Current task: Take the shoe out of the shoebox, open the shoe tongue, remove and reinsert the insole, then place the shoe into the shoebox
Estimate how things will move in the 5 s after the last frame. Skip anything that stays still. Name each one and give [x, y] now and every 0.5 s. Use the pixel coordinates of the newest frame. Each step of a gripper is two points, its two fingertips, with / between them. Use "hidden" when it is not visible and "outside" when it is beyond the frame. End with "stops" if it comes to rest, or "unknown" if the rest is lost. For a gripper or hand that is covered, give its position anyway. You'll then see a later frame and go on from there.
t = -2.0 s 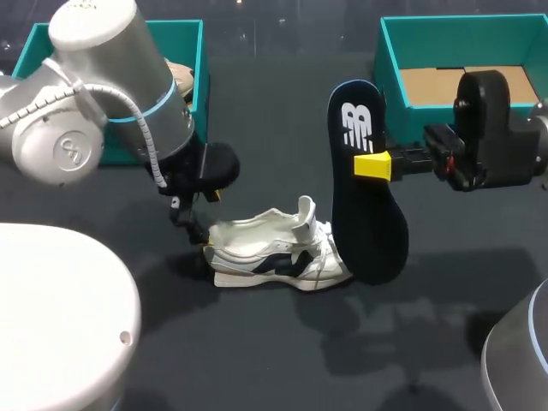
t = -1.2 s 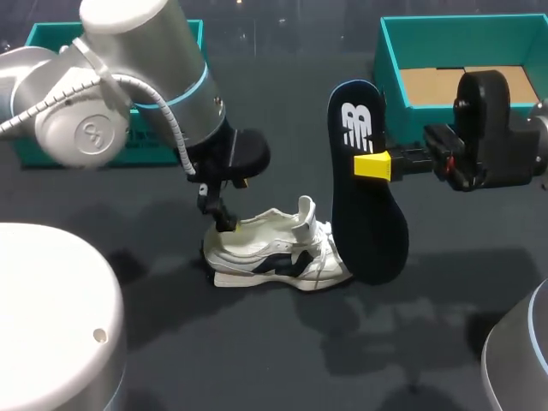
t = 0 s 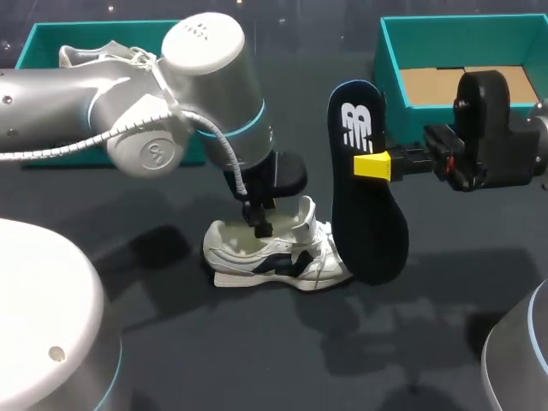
white sneaker: [281, 252] [280, 251] [279, 248] [277, 244] [269, 238] [256, 245] [260, 254] [268, 262] [275, 266] stops
robot's left gripper: [269, 210]/[268, 238] [269, 229]/[269, 233] [272, 222]/[271, 224] [265, 210]/[264, 211] [266, 202]/[264, 203] [265, 213]/[263, 213] [275, 226]/[273, 226] [281, 236]/[279, 236] [285, 241]/[283, 241] [302, 239]/[282, 240] [329, 184]/[282, 197]

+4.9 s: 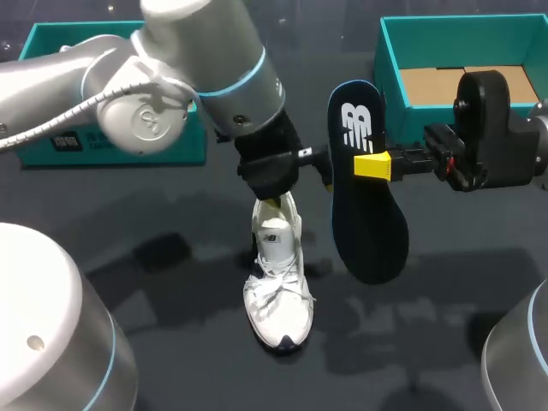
black and blue insole: [364, 187] [364, 187] [364, 187] [364, 187] [365, 186] [366, 183] [364, 166] [362, 156] [358, 152] [354, 146] [345, 143]
robot's left gripper: [328, 197]/[281, 207] [311, 174]/[266, 192] [316, 145]/[279, 171] [304, 132]/[277, 165] [297, 109]/[280, 147] [295, 101]/[284, 141] [289, 95]/[281, 137] [297, 96]/[290, 137] [302, 101]/[294, 142] [298, 101]/[291, 143] [317, 112]/[307, 153]
robot's right gripper: [353, 167]/[352, 165] [353, 167]/[352, 165] [353, 167]/[352, 165] [353, 167]/[352, 165] [353, 167]/[352, 165] [356, 159]/[355, 158] [351, 138]/[350, 138] [353, 123]/[352, 124] [351, 117]/[350, 118] [342, 105]/[342, 107] [330, 104]/[330, 107]

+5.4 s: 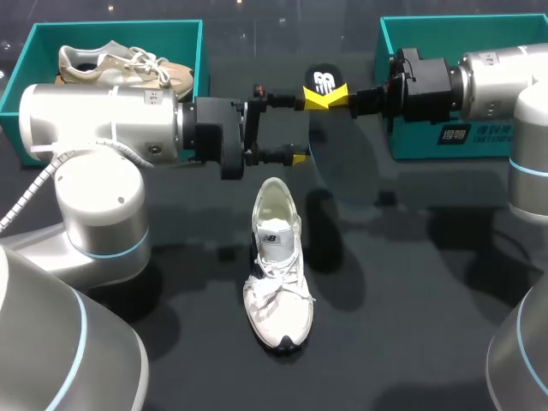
black and blue insole: [338, 141] [327, 136] [327, 134] [328, 135] [317, 135] [302, 143] [289, 143] [283, 130] [281, 118] stops
robot's left gripper: [326, 108]/[315, 150] [327, 115]/[321, 141] [329, 118]/[325, 135] [327, 127]/[327, 129] [316, 127]/[316, 129] [296, 138]/[295, 141] [290, 138]/[290, 141] [281, 130]/[281, 134] [282, 125]/[282, 128] [277, 113]/[277, 115] [284, 109]/[284, 110]
robot's right gripper: [323, 103]/[324, 105] [313, 98]/[313, 101] [313, 98]/[313, 100] [315, 99]/[315, 101] [325, 93]/[325, 117] [346, 91]/[343, 132] stops

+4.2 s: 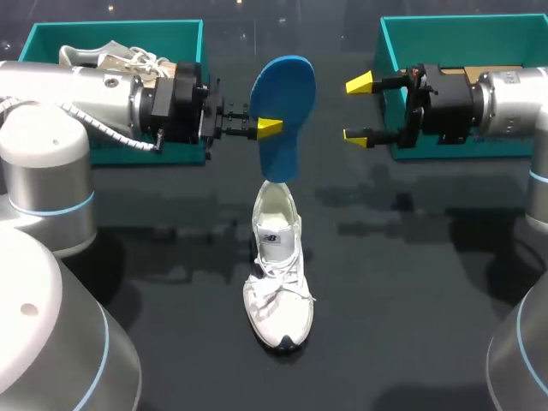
black and blue insole: [281, 113] [280, 114] [280, 115] [275, 123] [277, 134] [275, 139] stops
robot's left gripper: [282, 123]/[282, 125] [277, 105]/[278, 106] [282, 117]/[282, 117] [276, 117]/[276, 116] [277, 124]/[277, 123] [275, 130]/[275, 128] stops
robot's right gripper: [346, 91]/[343, 132] [346, 91]/[343, 132] [346, 91]/[343, 132] [346, 91]/[343, 132] [346, 91]/[343, 132] [345, 94]/[351, 131] [334, 86]/[353, 124] [319, 83]/[352, 116] [296, 83]/[340, 111] [268, 93]/[322, 110] [248, 101]/[306, 111]

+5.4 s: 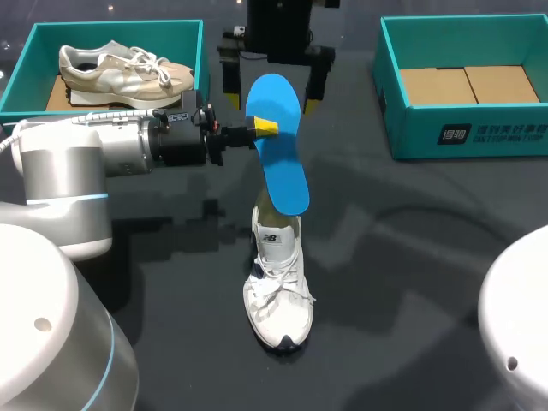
black and blue insole: [277, 142] [277, 142] [277, 142] [277, 142] [277, 142] [277, 142] [272, 133] [262, 114] [254, 97] [253, 91] [255, 105]
robot's left gripper: [277, 131]/[277, 129] [277, 131]/[277, 129] [277, 131]/[277, 129] [277, 131]/[277, 129] [277, 131]/[277, 129] [277, 131]/[277, 129] [274, 127]/[274, 125] [261, 110]/[261, 110] [255, 104]/[255, 105] [253, 103]/[253, 105] [255, 114]/[255, 117]
robot's right gripper: [240, 108]/[299, 113] [231, 101]/[291, 106] [258, 94]/[316, 110] [285, 96]/[336, 120] [305, 106]/[344, 139] [311, 114]/[335, 154] [321, 116]/[331, 156] stops

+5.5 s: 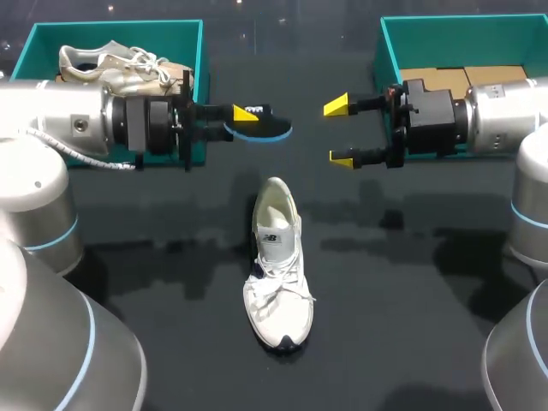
black and blue insole: [258, 124] [261, 137] [267, 139] [276, 139] [279, 139] [278, 141] [284, 141] [295, 139] [295, 134] [307, 129] [314, 125]
robot's left gripper: [257, 122]/[257, 125] [258, 131]/[258, 134] [267, 133]/[267, 136] [275, 130]/[275, 132] [279, 135]/[279, 137] [278, 135]/[278, 137] [269, 126]/[267, 144] [232, 136]/[222, 184] [231, 135]/[217, 184] [233, 146]/[220, 199] [213, 180]/[210, 232]
robot's right gripper: [323, 114]/[329, 154] [318, 118]/[325, 156] [295, 126]/[303, 158] [283, 134]/[292, 165] [269, 143]/[275, 166] [270, 152]/[270, 154] [274, 151]/[275, 153] [289, 156]/[290, 157] [289, 152]/[290, 153] [299, 140]/[299, 141] [300, 150]/[302, 150]

